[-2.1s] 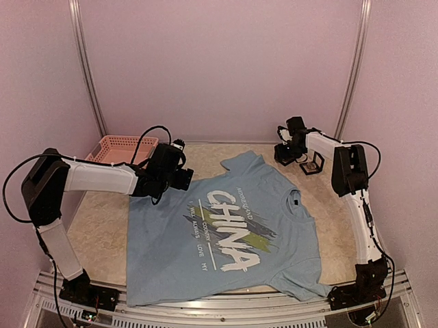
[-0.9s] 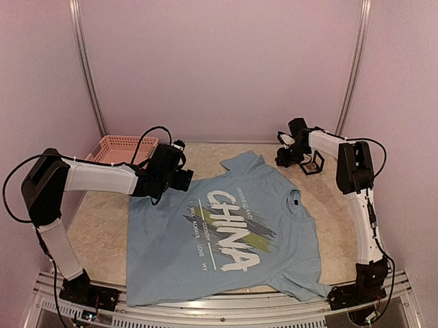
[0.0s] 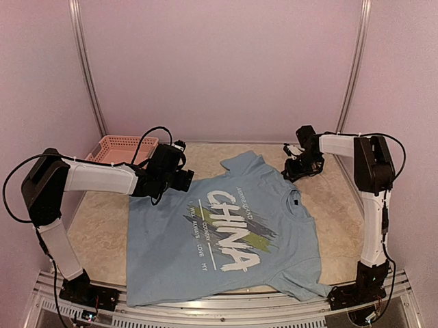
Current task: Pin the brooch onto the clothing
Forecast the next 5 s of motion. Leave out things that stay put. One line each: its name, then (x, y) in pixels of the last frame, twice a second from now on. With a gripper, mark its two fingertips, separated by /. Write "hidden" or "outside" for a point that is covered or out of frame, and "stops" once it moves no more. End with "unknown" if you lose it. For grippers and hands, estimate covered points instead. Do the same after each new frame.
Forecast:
black hinged display box: (295, 169) (296, 168) (296, 167) (296, 167) (296, 166) (295, 165) (294, 164) (293, 163) (293, 161) stops
robot's right gripper: (285, 177)/(293, 176) (287, 166)/(298, 164) (285, 172)/(297, 169) (285, 173)/(296, 170) (283, 167)/(299, 164) (283, 174)/(300, 171) (284, 173)/(298, 171) (282, 170)/(296, 168) (282, 163)/(297, 160) (281, 166)/(295, 164) (283, 166)/(292, 164)

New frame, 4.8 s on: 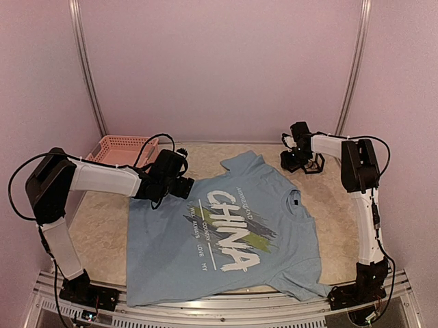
robot's left gripper: (164, 174)/(188, 184) (164, 174)/(188, 184) (164, 174)/(188, 184) (164, 174)/(188, 184) (163, 174)/(188, 185) (174, 153)/(200, 167) (190, 111)/(202, 132) (210, 108)/(216, 117) (219, 113)/(220, 114) (220, 115)/(220, 115) (218, 118)/(218, 118)
robot's right gripper: (283, 166)/(293, 164) (283, 166)/(291, 164) (285, 165)/(290, 164) (289, 163)/(291, 163) (291, 162)/(291, 162) (257, 122)/(257, 122) (236, 114)/(236, 114) (233, 114)/(233, 114) (231, 114)/(231, 114) (232, 115)/(232, 114) (231, 129)/(227, 103)

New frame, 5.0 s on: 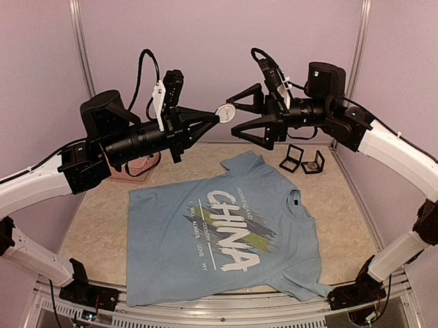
round brooch: (225, 113) (225, 116) (227, 116) (226, 116) (226, 116) (226, 116) (227, 118) (227, 119) (229, 125) (254, 170) (267, 208)
robot's left gripper: (218, 117)/(218, 118) (218, 119)/(218, 120) (219, 120)/(219, 120) (219, 120)/(219, 121) (219, 121)/(219, 121) (219, 122)/(219, 122) (220, 122)/(220, 122) (220, 123)/(220, 123) (216, 120)/(219, 124) (165, 180)/(185, 185) (136, 216)/(154, 216)
robot's right gripper: (232, 131)/(227, 103) (230, 120)/(227, 104) (229, 119)/(227, 107) (229, 123)/(224, 107) (228, 120)/(225, 111) (225, 119)/(223, 112) (237, 143)/(230, 120) (233, 119)/(231, 111) (230, 117)/(230, 117) (257, 174)/(257, 174) (268, 208)/(268, 208)

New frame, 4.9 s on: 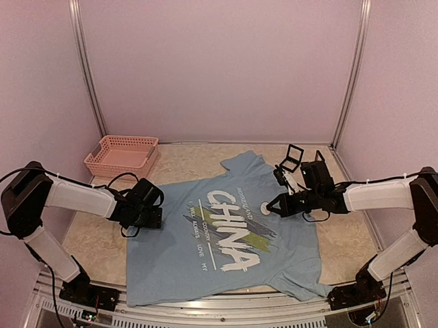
round brooch: (266, 208) (270, 204) (284, 204) (284, 208) (280, 211) (276, 217) (270, 226) (266, 232) (266, 235) stops
blue printed T-shirt: (224, 234) (218, 231) (218, 231) (218, 231) (218, 231) (217, 230) (215, 229) stops
robot's left gripper: (140, 217)/(158, 218) (151, 205)/(174, 211) (254, 227)/(262, 251) (261, 240)/(263, 256) (263, 248)/(263, 249) (262, 241)/(262, 241) (262, 239)/(262, 239) stops
robot's right gripper: (268, 207)/(268, 207) (272, 202)/(272, 202) (285, 204)/(285, 204) (286, 206)/(286, 206) (282, 212)/(282, 212) (280, 223)/(280, 223) (270, 232)/(270, 232) (267, 235)/(267, 235) (268, 237)/(268, 237) (271, 234)/(271, 234) (269, 239)/(269, 239)

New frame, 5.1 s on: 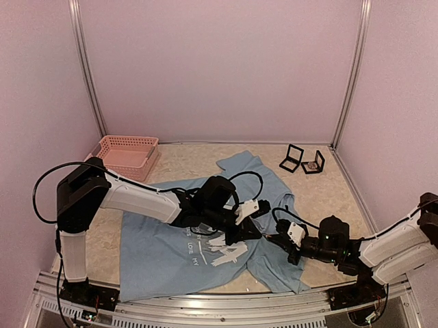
round brooch: (266, 236) (265, 236) (265, 235) (264, 234) (265, 232) (265, 228) (264, 228) (263, 227) (262, 226) stops
robot's left gripper: (260, 237)/(260, 237) (259, 233)/(260, 241) (259, 228)/(260, 235) (260, 233)/(260, 234) (259, 236)/(259, 236) (260, 230)/(260, 231) (259, 231)/(259, 231) (259, 231)/(259, 231) (257, 230)/(257, 231) stops
robot's right gripper: (269, 239)/(269, 238) (269, 237)/(269, 237) (267, 239)/(267, 239) (266, 237)/(266, 237) (265, 239)/(266, 235) (261, 244)/(265, 232) (261, 236)/(265, 226) (262, 231)/(263, 227) (260, 230)/(261, 226) stops

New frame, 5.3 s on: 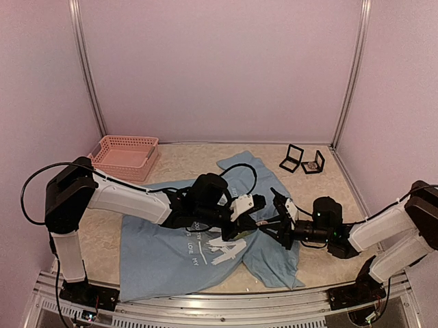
round brooch: (261, 223) (262, 226) (263, 228) hidden (260, 243) (262, 241) (261, 236) hidden (261, 236) stops
robot's left gripper: (257, 228)/(257, 228) (259, 228)/(259, 228) (258, 231)/(258, 231) (254, 242)/(253, 261) (225, 209)/(235, 229) (178, 206)/(188, 210) (173, 198)/(187, 203) (170, 194)/(185, 199) (171, 196)/(186, 202) (169, 193)/(185, 199) (167, 192)/(190, 202)
robot's right gripper: (260, 226)/(262, 223) (264, 227)/(268, 220) (274, 218)/(279, 209) (274, 218)/(282, 209) (272, 199)/(273, 199) (271, 190)/(271, 190) (270, 180)/(270, 180) (253, 237)/(253, 237) (265, 285)/(265, 285) (254, 274)/(254, 274) (283, 157)/(292, 155)

